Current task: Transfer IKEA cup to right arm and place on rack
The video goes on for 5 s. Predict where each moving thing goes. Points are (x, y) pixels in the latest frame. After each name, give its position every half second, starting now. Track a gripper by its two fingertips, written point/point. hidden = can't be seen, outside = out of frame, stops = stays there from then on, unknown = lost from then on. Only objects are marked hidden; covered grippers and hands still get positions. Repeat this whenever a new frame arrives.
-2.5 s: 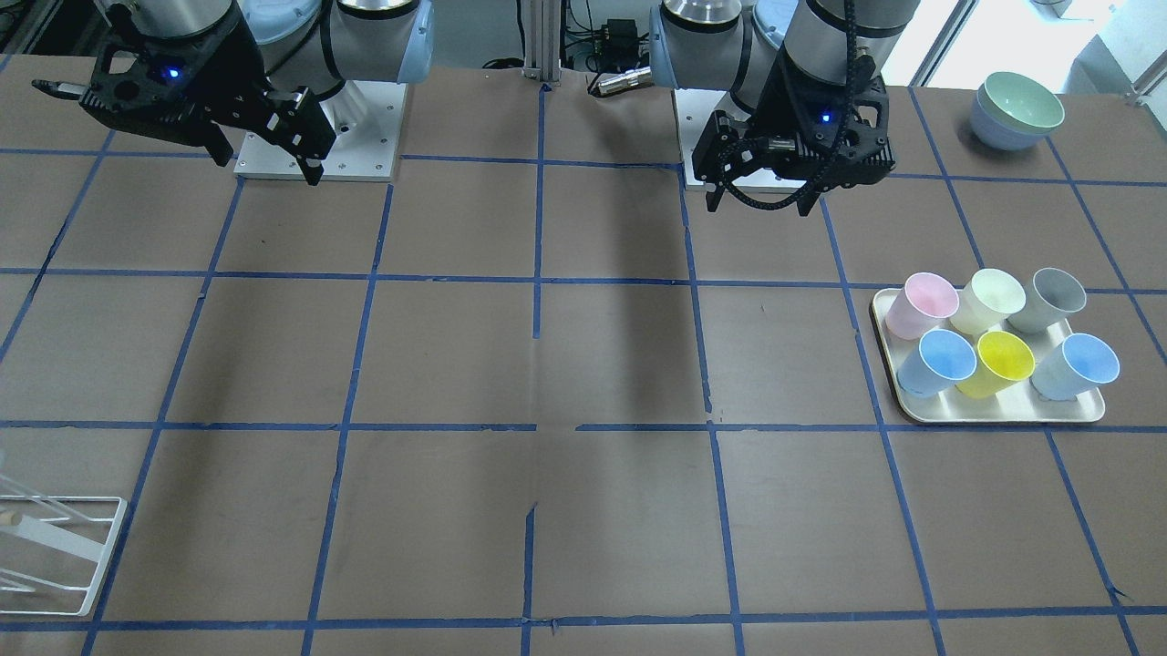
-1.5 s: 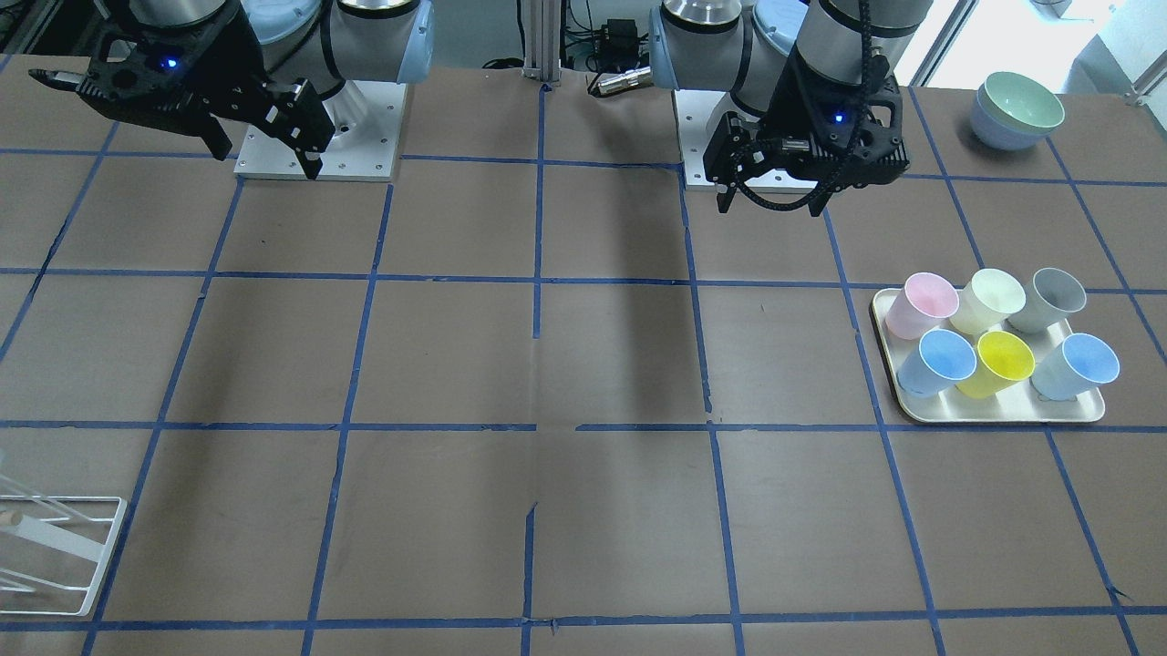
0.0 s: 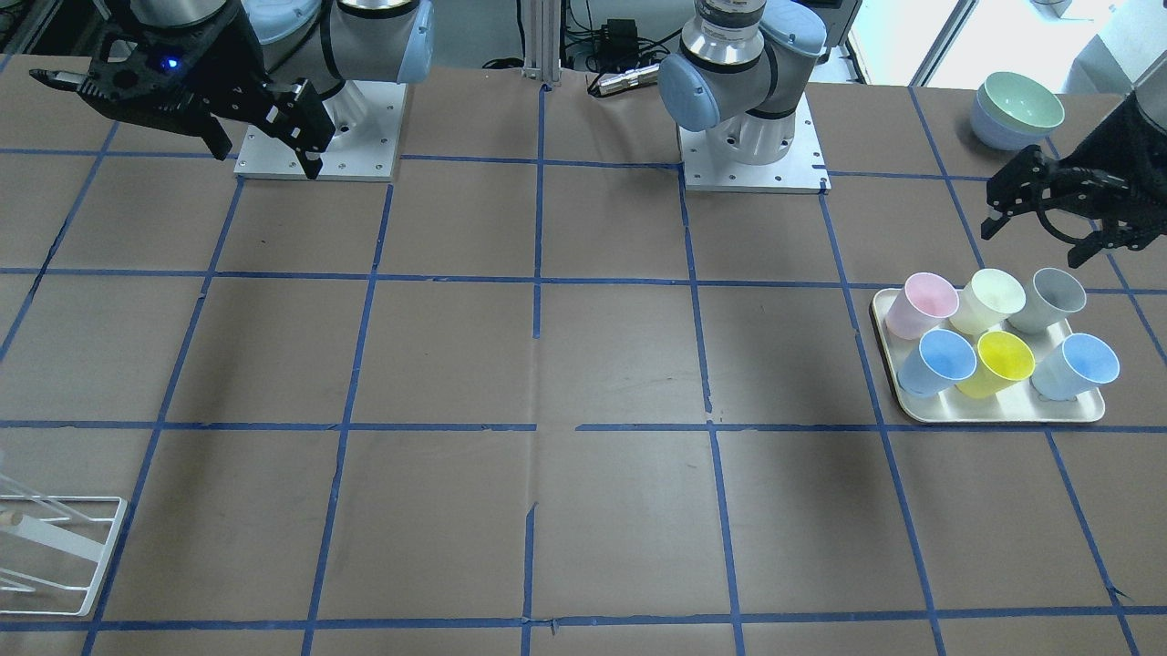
light blue cup: (1076, 366) (1076, 366) (1076, 366) (1076, 366) (1076, 366) (1076, 364) (1079, 362) (1086, 361) (1070, 305) (1050, 241) (956, 181)
robot's left gripper: (1065, 262)/(985, 236) (1142, 321)/(1065, 287) outside/(1099, 335) (1153, 381)/(1089, 351) (1143, 384)/(1083, 356) (1132, 388)/(1084, 365) (1102, 381)/(1098, 379) (1113, 375)/(1111, 374) (1146, 339)/(1144, 338) (1070, 267)/(1068, 265) (949, 193)/(948, 190)
robot's right gripper: (314, 174)/(233, 157) (314, 174)/(233, 157) (315, 174)/(234, 158) (315, 174)/(234, 158) (315, 174)/(233, 157) (314, 174)/(231, 159) (315, 176)/(233, 161) (318, 175)/(236, 162) (375, 157)/(297, 166) (437, 126)/(374, 161) (441, 74)/(407, 135)

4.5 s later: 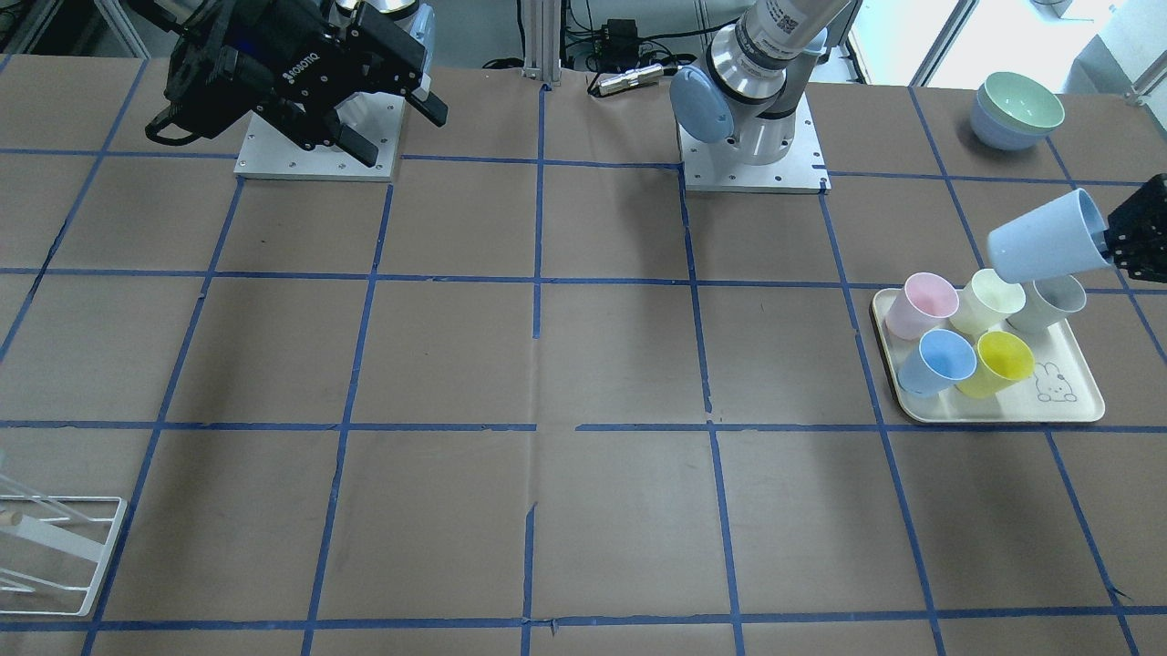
light blue cup: (1048, 237) (950, 177) (844, 130) (723, 107) (602, 84) (552, 74) (548, 74) (545, 73) (541, 71) (538, 69) (478, 90)
robot's left gripper: (1063, 264)/(1062, 261) (940, 188)/(939, 185) (796, 150)/(796, 146) (682, 132)/(682, 128) (578, 119)/(578, 115) (553, 114)/(553, 110) (551, 114)/(551, 110) (549, 112)/(549, 109) (540, 109)/(540, 106) (539, 115)/(539, 106) (556, 145)/(555, 67)
robot's right gripper: (439, 123)/(377, 159) (440, 70)/(409, 132) (452, 64)/(441, 129) (454, 62)/(458, 128) (468, 46)/(475, 116) (469, 33)/(482, 104) (478, 38)/(492, 107) (491, 36)/(506, 105) (506, 53)/(517, 107) (508, 54)/(518, 102) (471, 61)/(485, 111)

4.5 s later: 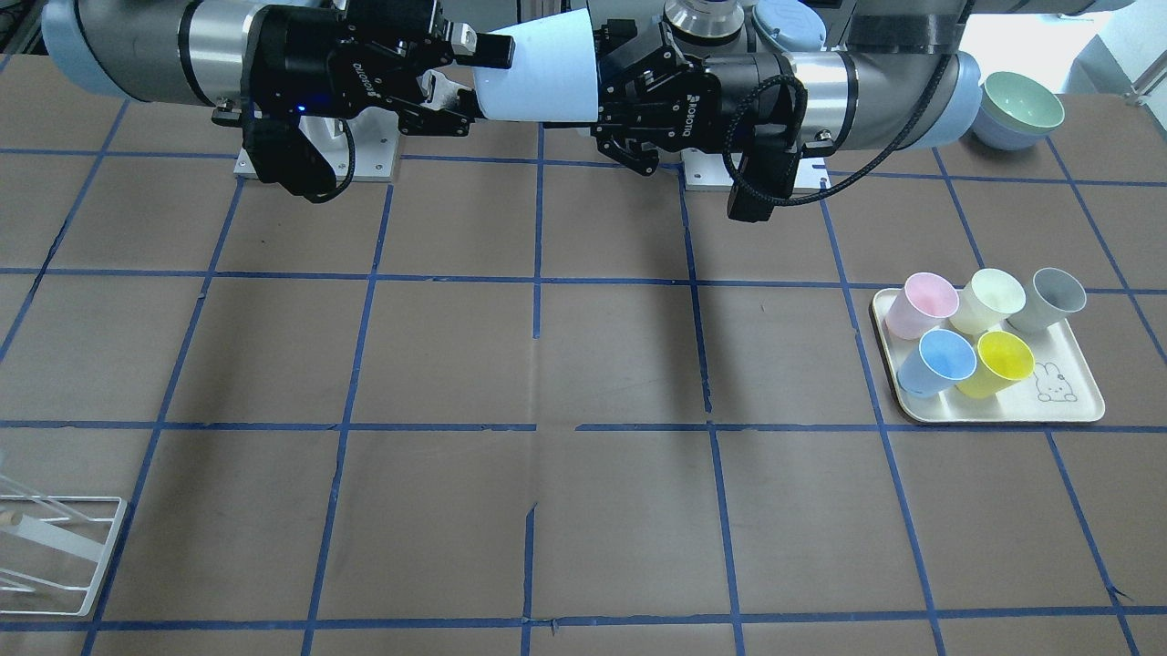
light blue cup: (538, 69) (474, 91) (410, 114) (338, 145) (265, 176) (179, 225) (85, 285) (36, 345) (15, 395) (4, 421) (1, 440)
robot's left gripper: (539, 117)/(539, 104) (557, 146)/(557, 64) (561, 131)/(558, 51) (620, 182)/(582, 116) (713, 249)/(645, 216) (811, 261)/(730, 256) (841, 251)/(758, 254) (842, 267)/(758, 269) stops
robot's right gripper: (507, 54)/(517, 102) (467, 62)/(482, 112) (376, 98)/(401, 145) (332, 150)/(331, 182) (265, 172)/(235, 190) (163, 202)/(111, 205) (90, 259)/(24, 260) (43, 343)/outside (16, 392)/outside (7, 414)/outside outside

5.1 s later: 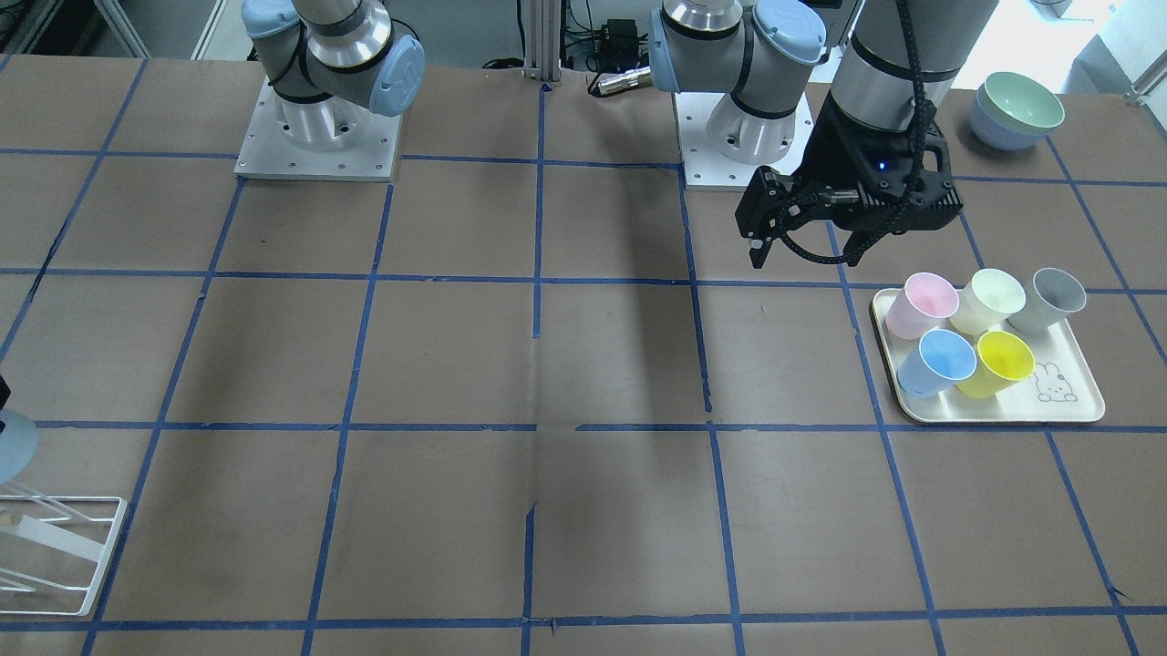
light blue cup: (0, 443) (5, 454) (10, 465) (16, 471) (21, 473) stops
robot's right gripper: (1, 432)/outside (13, 447)/outside (21, 456)/outside (31, 458)/outside (38, 460)/outside (38, 468)/outside (41, 416)/outside (75, 287)/outside (202, 227)/(109, 227) (279, 207)/(187, 211) (314, 200)/(225, 205)

